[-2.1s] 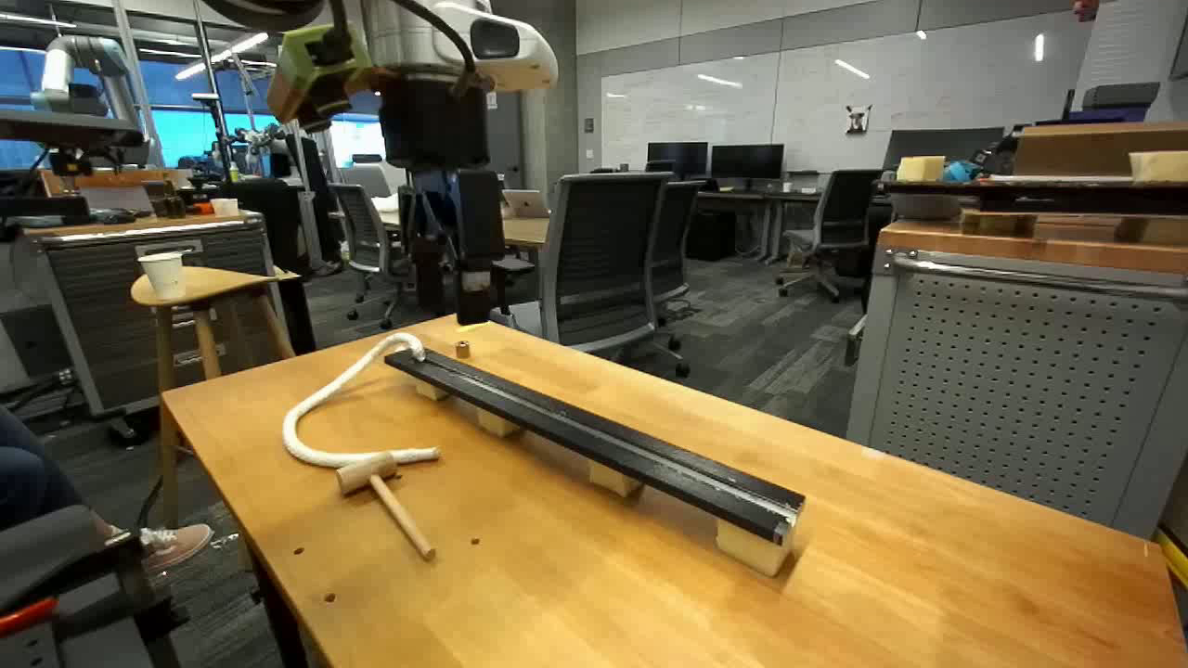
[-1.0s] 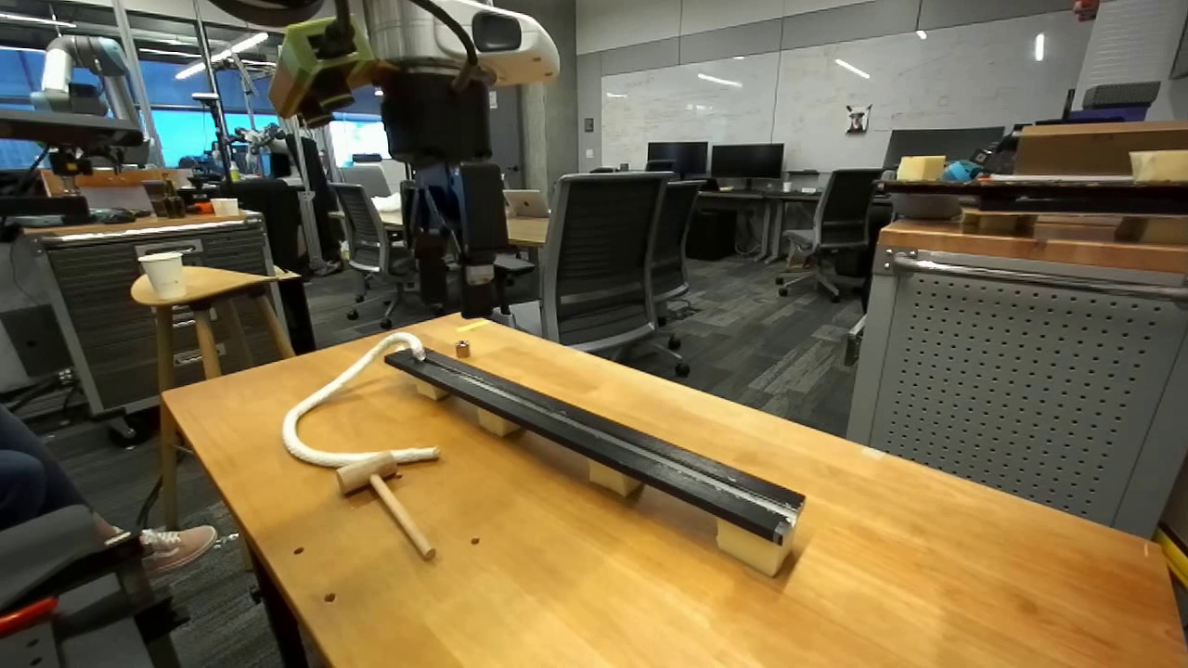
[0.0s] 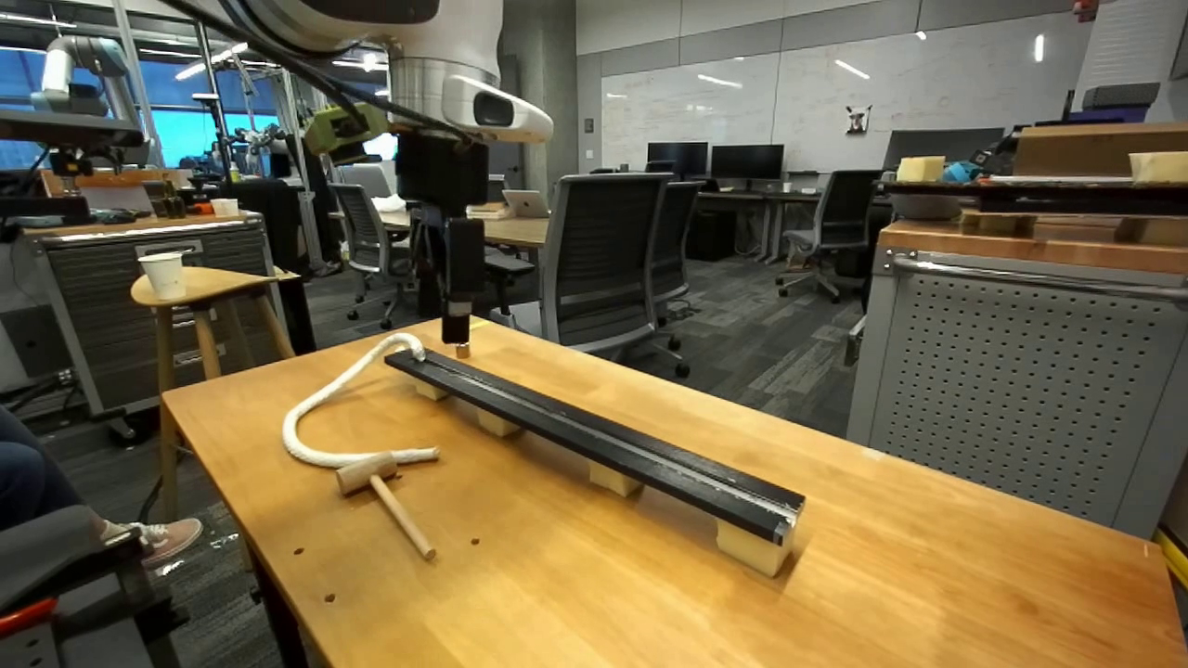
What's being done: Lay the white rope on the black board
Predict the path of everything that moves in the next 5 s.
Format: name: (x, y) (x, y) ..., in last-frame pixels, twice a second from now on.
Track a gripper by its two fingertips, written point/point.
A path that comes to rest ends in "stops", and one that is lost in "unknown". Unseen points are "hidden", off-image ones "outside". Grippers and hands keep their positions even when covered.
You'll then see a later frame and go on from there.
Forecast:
white rope: (345, 406) (345, 406) (345, 406) (345, 406) (345, 406) (345, 406) (345, 406) (349, 407) (360, 409) (372, 411) (393, 410)
gripper: (458, 341)/(431, 320) (475, 362)/(452, 340) (475, 366)/(453, 345) (465, 410)/(453, 383) (425, 433)/(422, 402) (395, 456)/(393, 424) (406, 478)/(402, 446) (416, 465)/(410, 443) (419, 453)/(418, 449) (440, 457)/(439, 453) (484, 432)/(484, 428)

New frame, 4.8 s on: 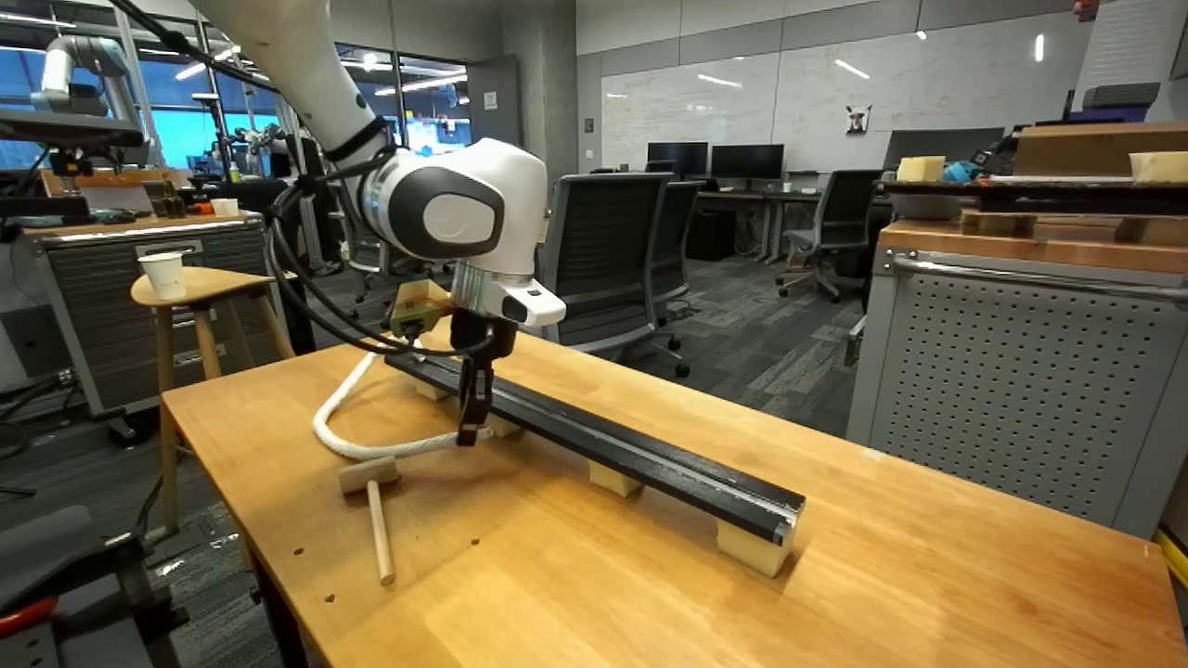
white rope: (379, 412) (415, 406) (455, 406) (497, 408) (525, 406) (556, 404) (579, 406) (584, 421) (589, 429) stops
gripper: (467, 444)/(466, 440) (512, 418)/(512, 414) (558, 407)/(560, 402) (620, 409)/(623, 404) (651, 414)/(655, 409) (688, 424)/(693, 419) (719, 439)/(724, 434) (726, 468)/(731, 463) (731, 505)/(737, 501) (740, 503)/(746, 498) (746, 501)/(750, 496)

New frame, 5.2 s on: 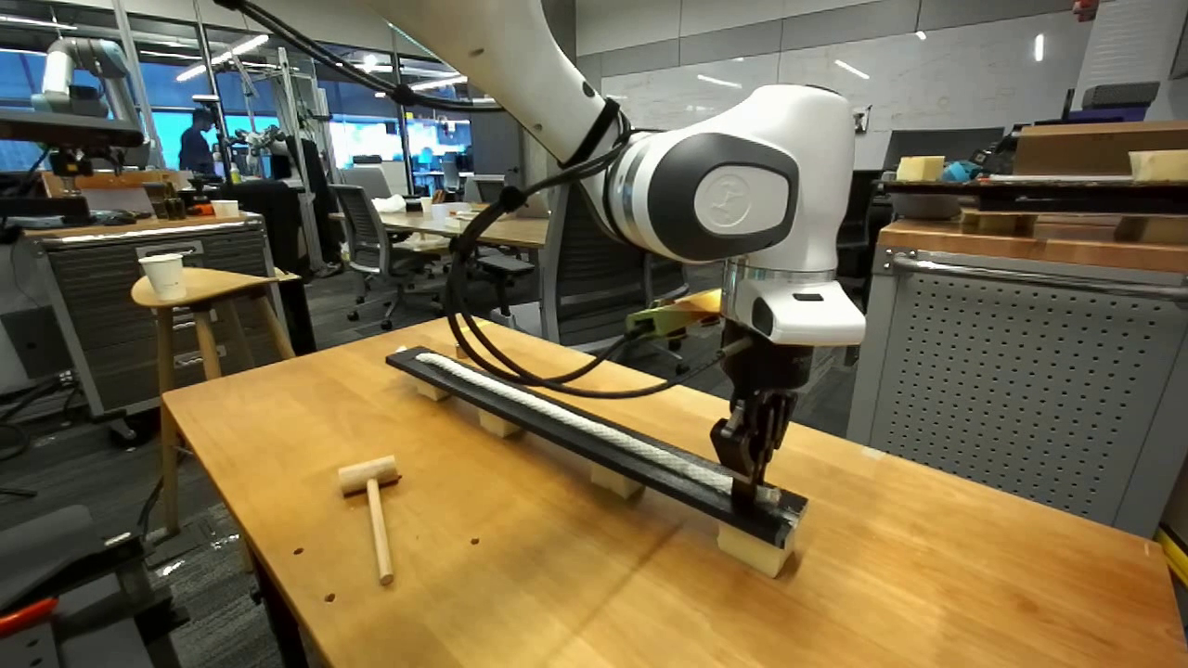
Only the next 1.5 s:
gripper: (746, 502)/(751, 498) (749, 521)/(771, 498) (753, 529)/(790, 487) (720, 463)/(740, 425)

